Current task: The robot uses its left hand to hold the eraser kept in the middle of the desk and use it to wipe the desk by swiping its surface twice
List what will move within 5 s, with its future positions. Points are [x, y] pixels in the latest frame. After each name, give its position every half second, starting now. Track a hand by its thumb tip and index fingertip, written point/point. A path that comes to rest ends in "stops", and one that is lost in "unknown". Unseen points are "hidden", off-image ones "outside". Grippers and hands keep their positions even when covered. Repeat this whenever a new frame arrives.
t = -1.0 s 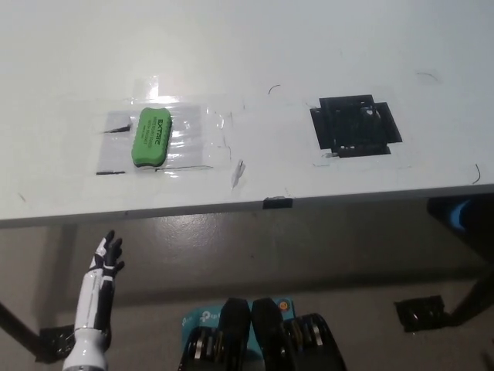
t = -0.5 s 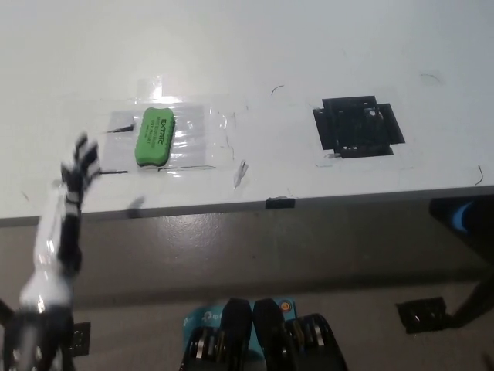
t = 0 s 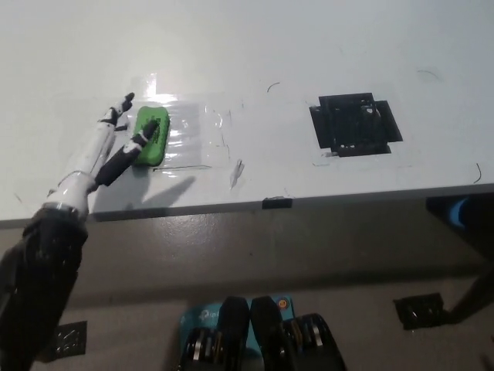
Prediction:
green whiteboard eraser: [152, 137] [152, 137] [152, 137] [153, 137] [160, 136] [178, 134] [179, 133] [181, 132] [202, 132] [292, 148] [326, 154]
left robot hand: [155, 122]/[132, 94] [192, 143]/[163, 99] [197, 161]/[177, 106] [193, 169]/[174, 110] [199, 175]/[172, 122] [230, 170]/[196, 125] [231, 174]/[198, 126] [234, 173]/[200, 125] [260, 167]/[221, 124] [351, 190]/[312, 142] [378, 209]/[347, 153]

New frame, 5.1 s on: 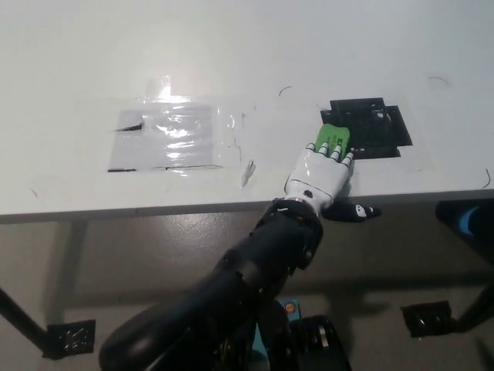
green whiteboard eraser: [329, 155] [295, 146] [222, 136] [149, 135] [120, 137] [118, 143] [120, 151] stops
left robot hand: [380, 212]/[351, 155] [348, 195]/[317, 144] [279, 167]/[241, 128] [210, 153]/[166, 123] [185, 152]/[139, 123] [178, 158]/[132, 128] [159, 113]/[104, 81] [150, 95]/[90, 56] [176, 243]/[137, 193] [191, 299]/[164, 254] [173, 288]/[147, 256]

